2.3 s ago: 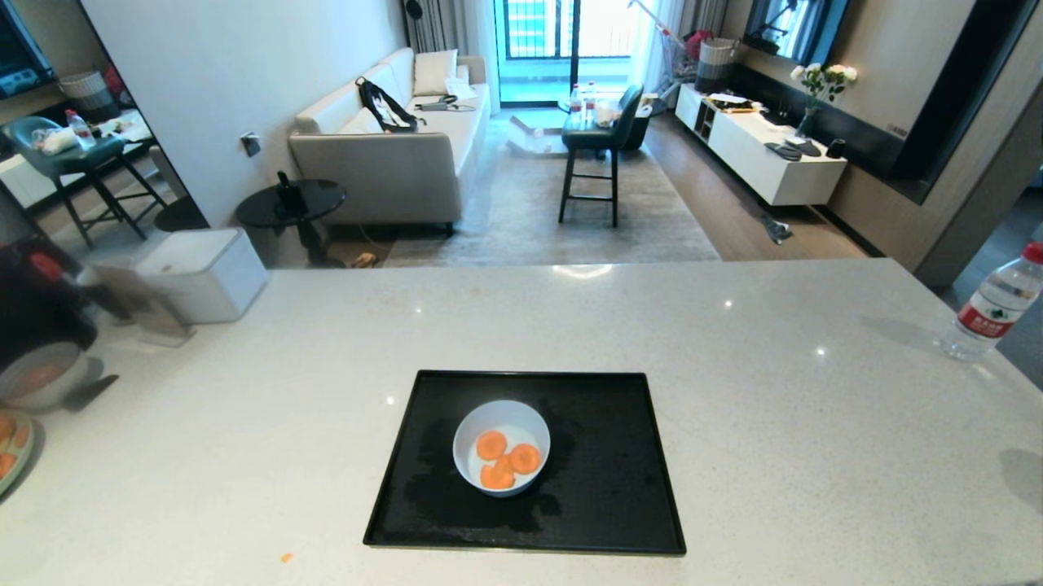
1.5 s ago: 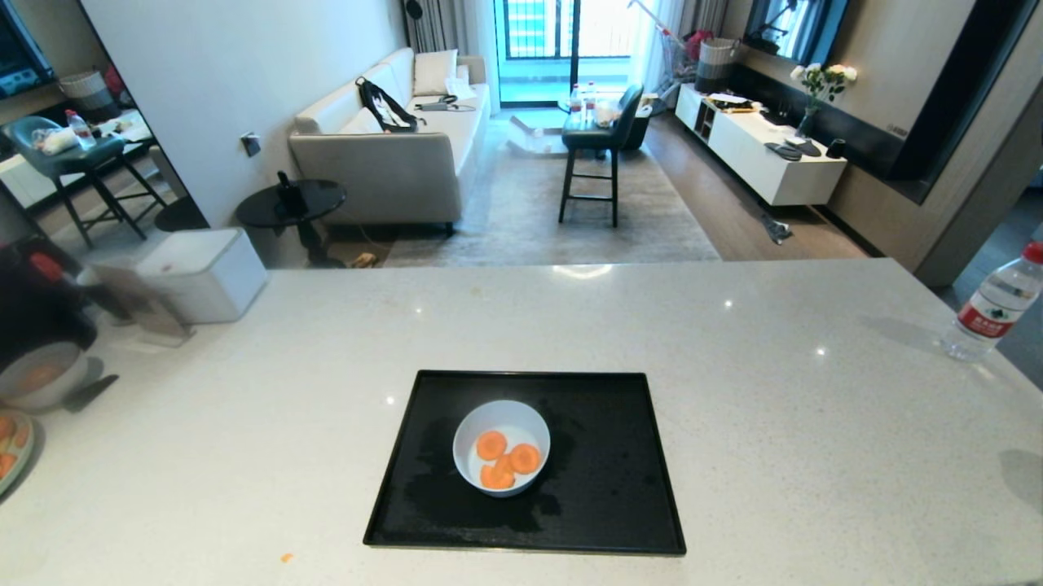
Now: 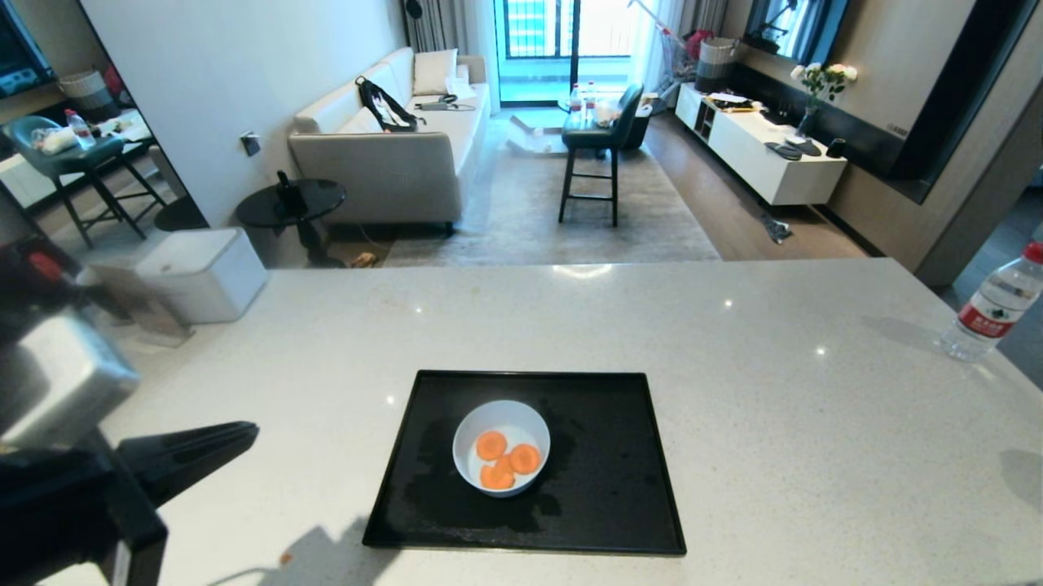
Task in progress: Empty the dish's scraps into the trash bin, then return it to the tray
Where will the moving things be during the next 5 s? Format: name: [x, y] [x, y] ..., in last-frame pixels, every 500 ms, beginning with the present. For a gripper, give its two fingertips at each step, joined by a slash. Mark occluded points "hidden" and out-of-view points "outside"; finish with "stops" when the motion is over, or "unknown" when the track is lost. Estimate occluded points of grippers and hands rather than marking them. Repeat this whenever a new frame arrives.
robot's left gripper: [259, 430]/[261, 432] [396, 363]/[398, 365] [402, 344]/[433, 380] [416, 332]/[453, 388] [415, 346]/[450, 413] [436, 352]/[479, 420] [435, 359]/[480, 425] [433, 371]/[476, 434] [425, 385]/[467, 445] [422, 395]/[463, 456] [420, 399]/[458, 463]

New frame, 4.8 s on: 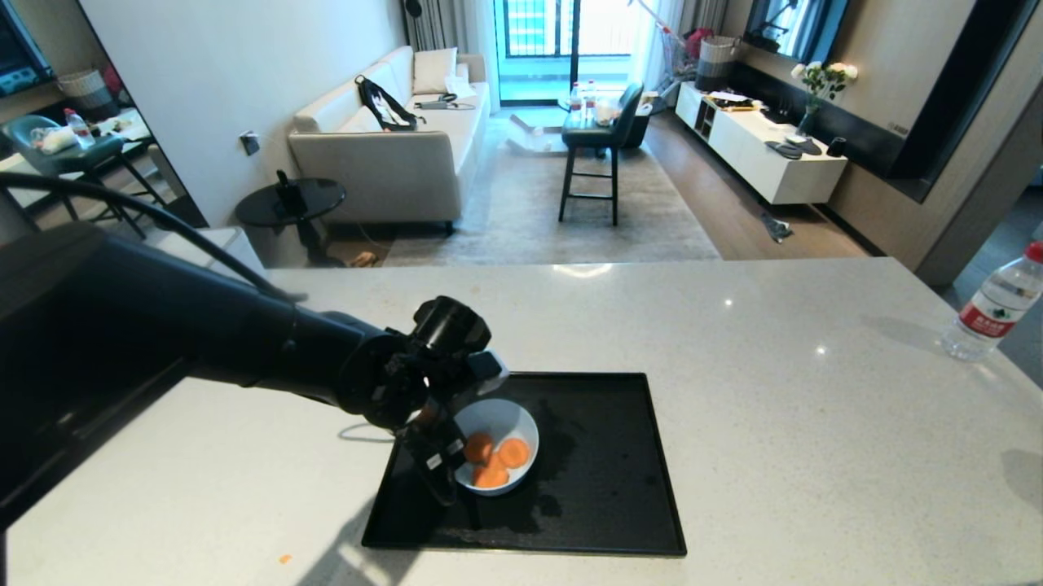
light blue bowl with carrot slices: [491, 446] [488, 447] [485, 449] [484, 449] [484, 449] [484, 449] [479, 448] [475, 448] [475, 448] [474, 448] [466, 456]
robot's left gripper: [420, 398]/[459, 461] [417, 401]/[454, 465] [425, 398]/[462, 463] [430, 401]/[466, 465] [425, 394]/[461, 456] [427, 388]/[464, 447] [418, 390]/[454, 450] [411, 398]/[447, 461] [417, 403]/[452, 466] [429, 421]/[448, 457] [432, 441]/[438, 453]

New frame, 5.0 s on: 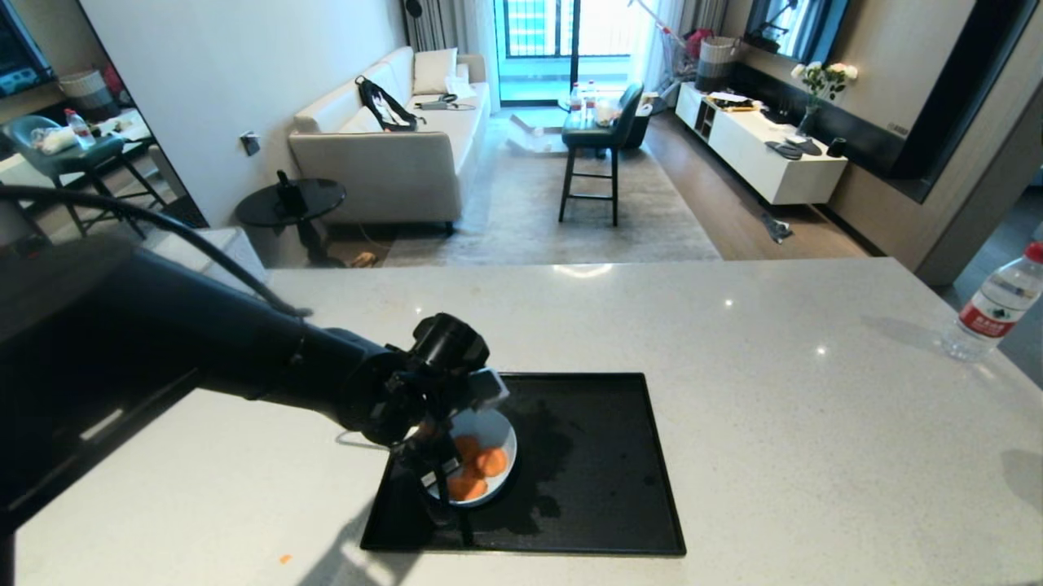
light blue bowl with carrot slices: [466, 456] [441, 493] [435, 506] [441, 515] [446, 524] [429, 511] [365, 465] [274, 452] [203, 487] [149, 541] [118, 573]
robot's left gripper: [432, 441]/[438, 453] [410, 465]/[414, 472] [408, 467]/[410, 470] [419, 472]/[421, 474] [433, 471]/[435, 474] [409, 466]/[411, 469] [338, 425]/[340, 427] [234, 430]/[237, 431] [127, 486]/[131, 486] [63, 571]/[68, 572] [37, 584]/outside

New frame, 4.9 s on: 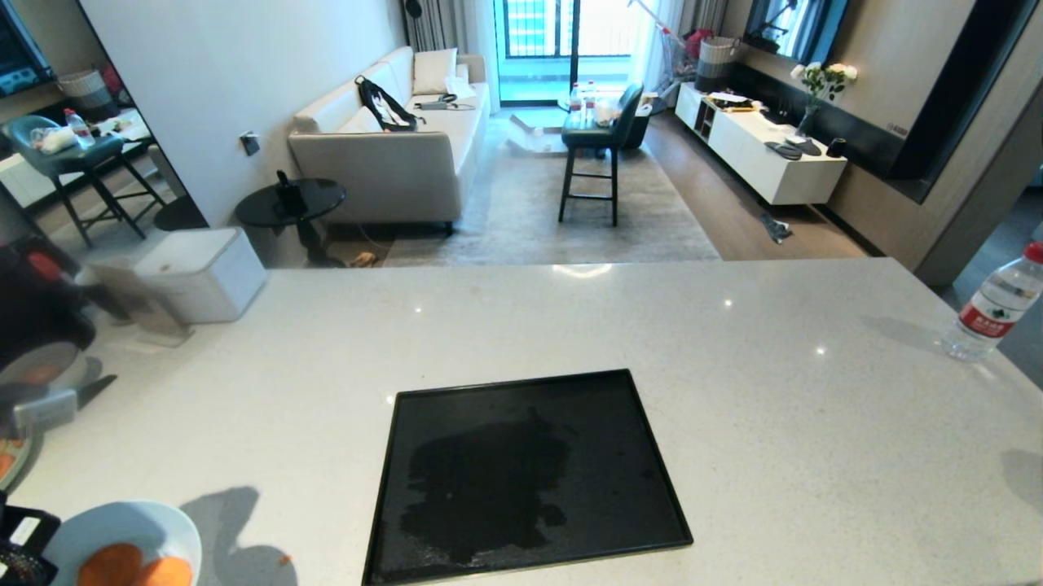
light blue bowl with carrot slices: [119, 568] [109, 584] [101, 584] [104, 584] [116, 584] stops
black rectangular tray: [520, 472] [520, 472] [520, 472] [520, 472] [520, 472] [520, 472] [520, 462] [522, 395] [523, 345] [525, 308] [525, 306]
robot's left gripper: [39, 582]/[43, 583] outside outside outside outside outside outside outside outside outside outside

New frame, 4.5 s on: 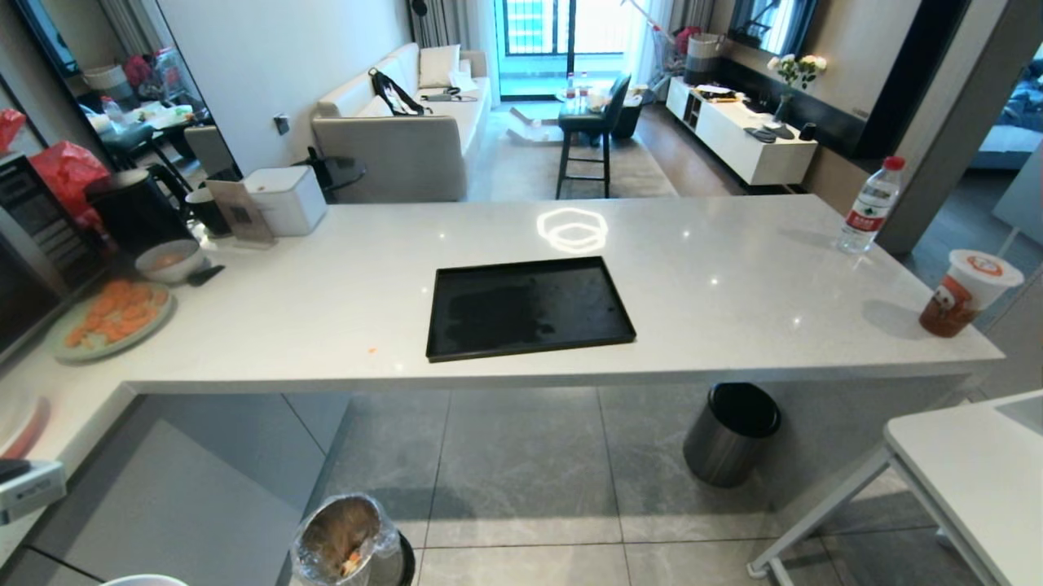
light blue bowl with carrot slices: [124, 584] [120, 584] [116, 584] [114, 584] [114, 584] hidden hidden [139, 584] [140, 584] [144, 584] [153, 584]
black rectangular tray: [525, 308] [525, 306] [525, 305] [525, 304] [525, 304] [525, 304] [525, 303] [526, 293] [526, 275] [525, 248] [525, 214]

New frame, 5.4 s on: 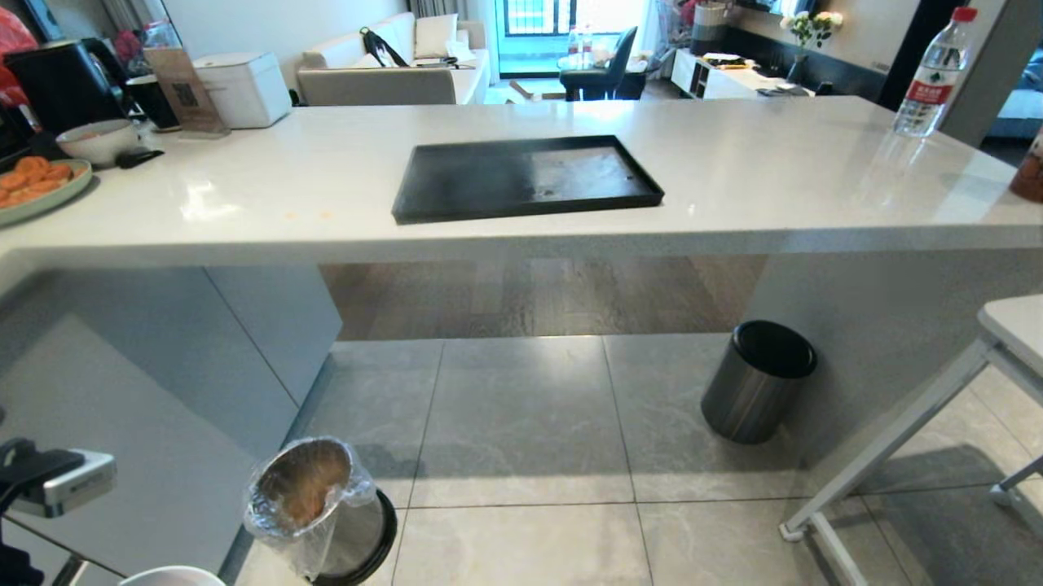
black rectangular tray: [523, 177] [522, 125] [521, 115] [521, 110] [521, 107] [521, 104] [521, 103] [521, 103] [563, 100] [671, 101] [757, 104]

